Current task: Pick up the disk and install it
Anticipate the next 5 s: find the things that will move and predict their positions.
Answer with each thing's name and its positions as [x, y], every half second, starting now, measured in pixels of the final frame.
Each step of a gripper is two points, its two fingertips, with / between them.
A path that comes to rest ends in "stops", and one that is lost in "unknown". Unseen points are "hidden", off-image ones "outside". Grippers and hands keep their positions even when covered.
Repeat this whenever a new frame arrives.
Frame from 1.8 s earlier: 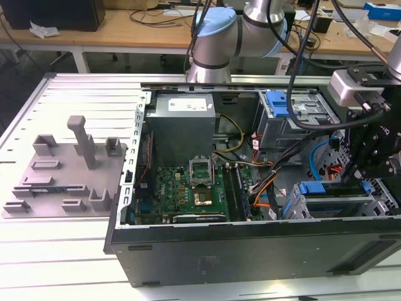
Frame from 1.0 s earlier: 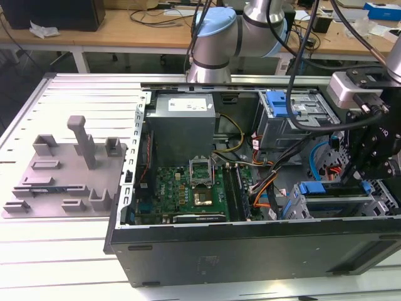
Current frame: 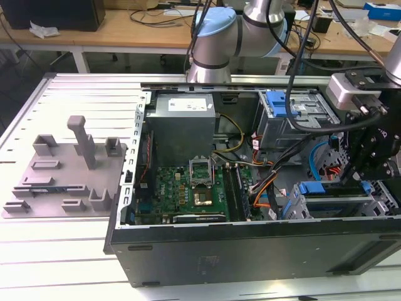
gripper: [352, 176]/[354, 180] [353, 167]/[360, 177] [358, 159]/[365, 169] [358, 159]/[365, 169] [358, 159]/[365, 169] [358, 159]/[365, 169] [357, 157]/[364, 166] [360, 152]/[367, 161] [358, 143]/[365, 151] [355, 137]/[363, 143] [350, 129]/[358, 135]

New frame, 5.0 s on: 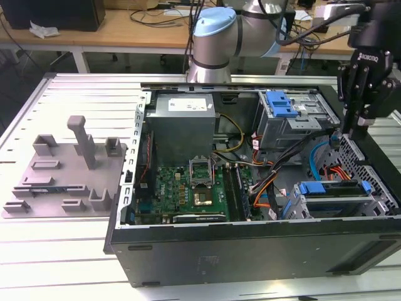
gripper: [350, 129]/[358, 135] [341, 130]/[348, 135] [333, 131]/[340, 136] [334, 133]/[342, 138] [332, 129]/[340, 133] [333, 130]/[340, 133] [333, 132]/[341, 135] [334, 133]/[341, 137] [333, 136]/[340, 140] stops

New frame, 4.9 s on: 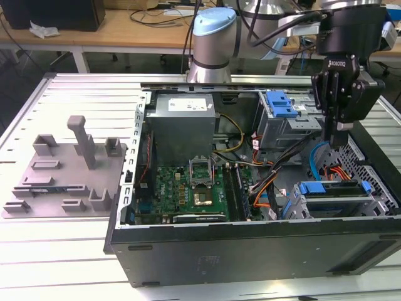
blue SATA data cable: [321, 156] [321, 156] [321, 156] [321, 156] [321, 156] [320, 157] [320, 158] [320, 160] [322, 163] [323, 164] [324, 165]
gripper: [333, 138]/[340, 142] [333, 139]/[340, 143] [333, 139]/[340, 143] [335, 139]/[342, 143] [335, 140]/[340, 143] [335, 141]/[337, 142] [336, 144]/[338, 146] [335, 149]/[337, 151] [339, 154]/[341, 156] [344, 159]/[346, 162] [345, 162]/[347, 164]

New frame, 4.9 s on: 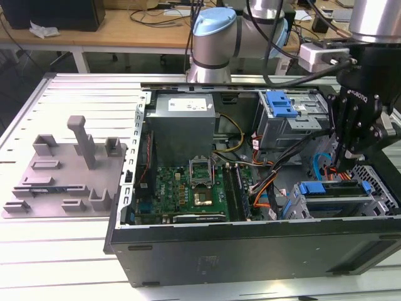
gripper: [345, 162]/[347, 164] [344, 163]/[346, 166] [342, 165]/[344, 168] [341, 166]/[343, 169] [342, 168]/[344, 171] stops

